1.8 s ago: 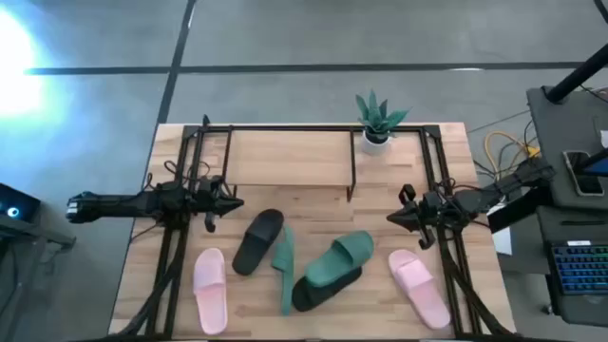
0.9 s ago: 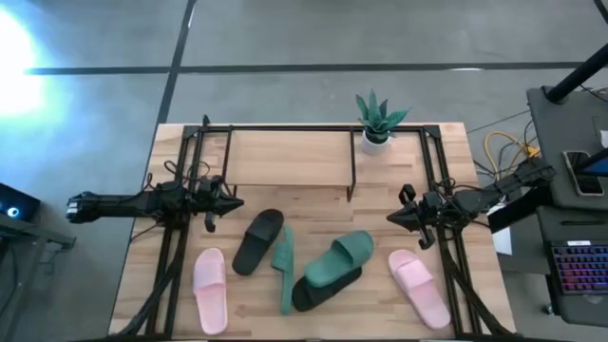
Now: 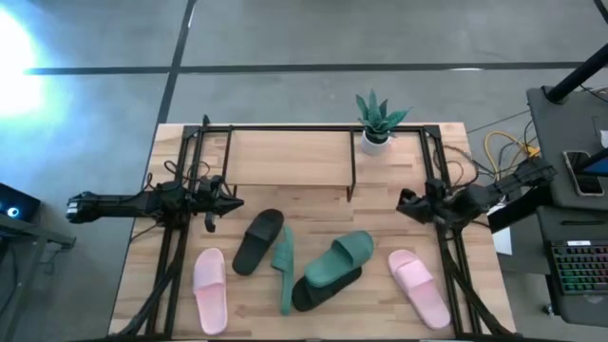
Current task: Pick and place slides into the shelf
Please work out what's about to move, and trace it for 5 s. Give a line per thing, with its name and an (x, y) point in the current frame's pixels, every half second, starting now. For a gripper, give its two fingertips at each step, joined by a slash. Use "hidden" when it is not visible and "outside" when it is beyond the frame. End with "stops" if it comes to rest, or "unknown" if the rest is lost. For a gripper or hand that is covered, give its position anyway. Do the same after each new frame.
green slide sandal: (339, 258) (339, 258) (339, 258) (339, 258) (339, 258) (339, 258) (339, 258) (341, 258) (343, 257) (327, 225) (308, 185)
robot's left gripper: (244, 204)/(244, 204) (244, 204)/(244, 204) (236, 189)/(236, 189) (215, 199)/(215, 199) (212, 208)/(212, 208) (202, 190)/(202, 190) (204, 183)/(204, 183) (206, 183)/(206, 183) stops
robot's right gripper: (397, 209)/(397, 209) (384, 206)/(384, 206) (323, 198)/(323, 198) (353, 216)/(361, 209) (333, 253)/(345, 247) (341, 260)/(350, 255) (348, 256)/(357, 248) (356, 249)/(364, 242) (362, 242)/(362, 242) (330, 245)/(330, 245) (318, 165)/(319, 164)

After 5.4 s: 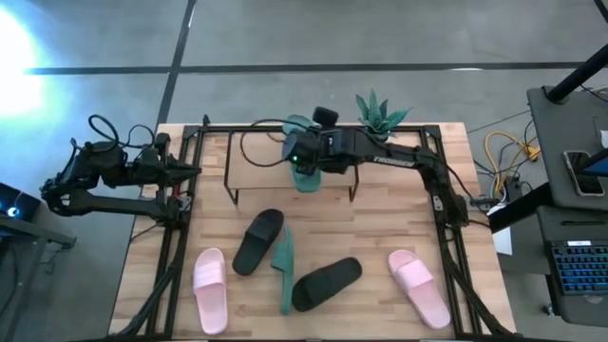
green slide sandal: (302, 154) (303, 152) (312, 153) stops
robot's left gripper: (208, 173)/(208, 173) (208, 170)/(208, 170) (208, 168)/(208, 168) (208, 168)/(208, 168) (208, 168)/(208, 168) (208, 168)/(208, 168) (211, 174)/(211, 174) (211, 174)/(211, 174) (211, 175)/(211, 175) (212, 189)/(212, 189) (223, 204)/(223, 204)
robot's right gripper: (307, 133)/(307, 133) (310, 133)/(310, 132) (317, 134)/(317, 134) (318, 140)/(321, 134) (317, 152)/(321, 144) (319, 166)/(324, 157) (316, 200)/(319, 197) (309, 202)/(310, 201) (319, 192)/(319, 191) (313, 212)/(314, 211) (327, 245)/(333, 239)

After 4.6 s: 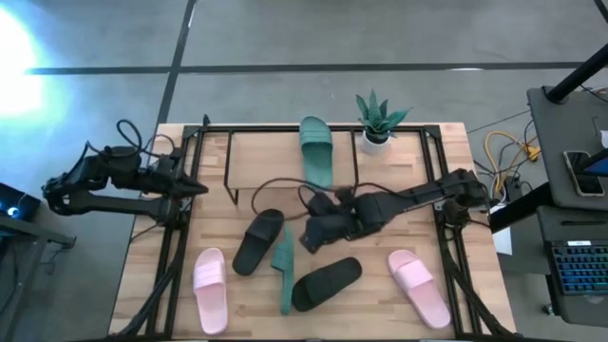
pink slide sandal: (419, 289) (419, 289) (419, 289) (419, 289) (419, 289) (419, 289) (419, 289) (418, 288) (415, 286) (400, 279) (365, 255)
robot's left gripper: (214, 193)/(214, 193) (223, 205)/(223, 205) (220, 205)/(220, 205) (217, 204)/(217, 204) (226, 205)/(226, 205) (232, 202)/(232, 202) (236, 195)/(236, 195) (243, 197)/(243, 197) (249, 195)/(249, 195) stops
robot's right gripper: (311, 218)/(312, 217) (347, 252)/(357, 246) (368, 291)/(382, 290) (391, 306)/(404, 300) (417, 290)/(422, 277) (434, 278)/(438, 264) (424, 281)/(424, 264) (423, 279)/(422, 263) (412, 273)/(411, 262) (396, 261)/(396, 261) (361, 236)/(361, 236)

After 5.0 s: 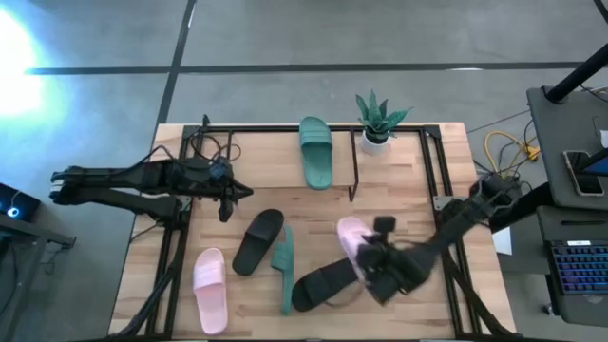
pink slide sandal: (365, 255) (327, 228) (328, 223) (330, 222) (333, 224) (335, 225) (336, 225) (336, 225) (335, 217) stops
robot's left gripper: (251, 191)/(251, 191) (240, 190)/(240, 190) (228, 185)/(228, 185) (224, 180)/(224, 180) (225, 181)/(225, 181) (225, 181)/(225, 181) (225, 181)/(225, 181) (224, 182)/(224, 182) (218, 182)/(218, 182) (219, 185)/(219, 185) (226, 218)/(226, 218)
robot's right gripper: (361, 236)/(361, 236) (328, 205)/(328, 205) (333, 201)/(333, 201) (334, 201)/(334, 201) (335, 207)/(337, 202) (338, 222)/(340, 214) (344, 251)/(349, 244) (343, 262)/(343, 262) (338, 259)/(338, 259) (334, 253)/(334, 253) (319, 273)/(325, 267)

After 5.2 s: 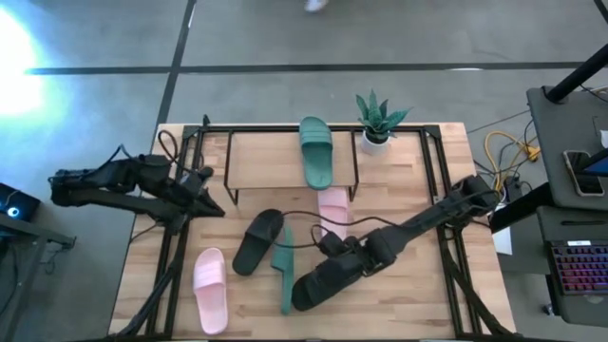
black slide sandal: (257, 242) (257, 242) (257, 242) (257, 242) (257, 242) (258, 241) (256, 231) (249, 217) stops
robot's left gripper: (226, 216)/(226, 216) (216, 264)/(216, 264) (236, 243)/(236, 243) (249, 236)/(249, 236) (252, 231)/(252, 243) (260, 227)/(260, 236) (258, 214)/(258, 215) (244, 199)/(244, 200) (243, 203)/(245, 209) (243, 226)/(244, 234) (221, 263)/(221, 270)
robot's right gripper: (316, 274)/(325, 266) (313, 272)/(322, 263) (322, 267)/(331, 257) (333, 255)/(342, 244) (361, 237)/(369, 225) (371, 229)/(379, 216) (372, 228)/(381, 216) (373, 228)/(382, 216) (374, 230)/(383, 218) (374, 231)/(383, 219) (352, 245)/(360, 233)

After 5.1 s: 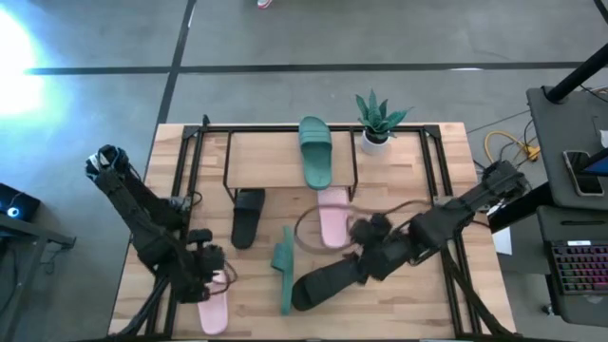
green slide sandal: (284, 269) (284, 269) (284, 269) (286, 267) (284, 253) (281, 219) (279, 186) (278, 160) stops
robot's left gripper: (217, 267)/(217, 273) (242, 264)/(243, 274) (263, 267)/(268, 279) (275, 251)/(282, 260) (282, 242)/(283, 242) (274, 185)/(274, 185) (261, 137)/(261, 137) (277, 135)/(277, 135) (280, 138)/(282, 145) (279, 149)/(282, 158) (250, 163)/(254, 168)
robot's right gripper: (343, 256)/(350, 243) (336, 258)/(346, 247) (352, 252)/(360, 239) (355, 252)/(364, 238) (363, 245)/(371, 232) (369, 235)/(379, 224) (367, 231)/(378, 222) (366, 229)/(377, 220) (366, 229)/(377, 220) (367, 230)/(378, 221) (360, 200)/(361, 200)

